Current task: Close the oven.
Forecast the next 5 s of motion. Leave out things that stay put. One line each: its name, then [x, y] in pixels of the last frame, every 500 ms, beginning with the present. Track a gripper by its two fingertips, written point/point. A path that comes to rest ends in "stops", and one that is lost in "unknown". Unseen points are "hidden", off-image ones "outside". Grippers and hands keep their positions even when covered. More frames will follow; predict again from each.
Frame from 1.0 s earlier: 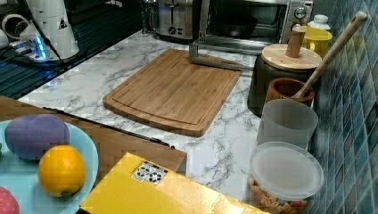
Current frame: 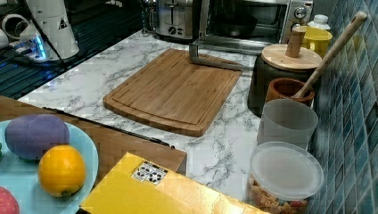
toaster oven glass door: [234, 56] [234, 56] [234, 56] [234, 56] [234, 56] [235, 55] [235, 52] [236, 50] [237, 44] [239, 34] [241, 28]
robot gripper: outside outside outside outside [204, 49]/[219, 58] [207, 51]/[223, 60] [208, 49]/[224, 59] [209, 48]/[224, 58] [213, 40]/[227, 49] [219, 25]/[230, 37] outside

